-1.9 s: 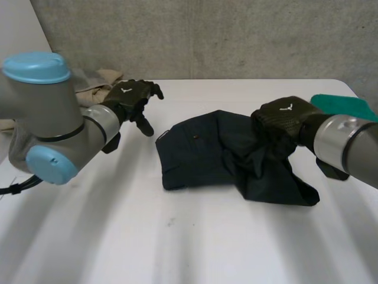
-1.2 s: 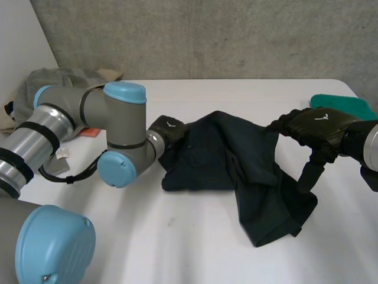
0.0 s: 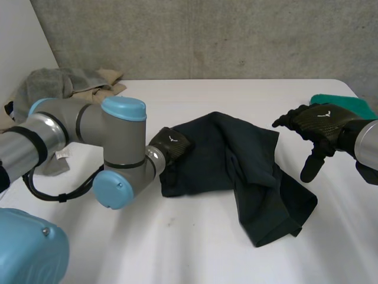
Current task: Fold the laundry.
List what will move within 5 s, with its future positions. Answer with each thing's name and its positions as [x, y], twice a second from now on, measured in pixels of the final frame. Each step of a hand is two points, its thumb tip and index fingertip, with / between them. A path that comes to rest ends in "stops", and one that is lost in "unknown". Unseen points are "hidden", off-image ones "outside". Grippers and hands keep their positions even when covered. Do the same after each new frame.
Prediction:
dark navy shorts: [236, 172] [155, 101] [178, 149] [192, 177] [195, 168] [210, 154] [222, 154] [216, 154] [210, 154] [193, 148] [159, 135]
left robot hand: [170, 182]/[187, 160] [144, 7]/[151, 2] [137, 62]/[150, 22] [129, 124]/[147, 77] [126, 154]/[143, 133] [145, 146]/[158, 129] [161, 158]/[176, 138] [147, 143]/[160, 124] [133, 128]/[145, 109] [123, 106]/[135, 88] [122, 74]/[134, 57]
right robot hand: [305, 179]/[273, 125] [312, 167]/[283, 112] [294, 169]/[268, 113] [255, 188]/[235, 147] [229, 187]/[215, 169] [259, 140]/[248, 120] [272, 129]/[259, 108] [277, 130]/[264, 114] [282, 130]/[268, 120] [280, 138]/[268, 123] [267, 155]/[262, 119]

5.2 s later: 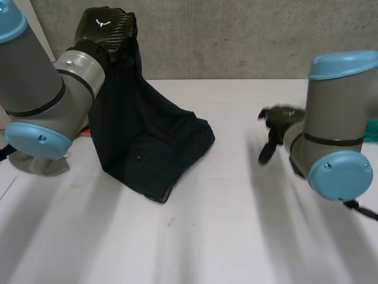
dark navy shorts: [145, 129] [153, 123] [144, 137] [171, 115] [198, 93] [201, 61] [208, 151] [216, 183] stops
left robot hand: [121, 62]/[133, 44] [125, 40]/[127, 21] [130, 35]/[131, 15] [119, 35]/[123, 19] [108, 34]/[115, 22] outside [118, 198]/[131, 182] [116, 211]/[151, 163] [151, 150]/[173, 125] [151, 153]/[167, 137] [143, 157]/[152, 146]
right robot hand: [262, 162]/[259, 117] [200, 172]/[210, 136] [175, 185]/[159, 166] [227, 118]/[215, 101] [279, 52]/[270, 37] outside [289, 185]/[270, 173] [313, 220]/[289, 204] [307, 219]/[285, 202] [307, 217]/[284, 201] [306, 216]/[283, 200]

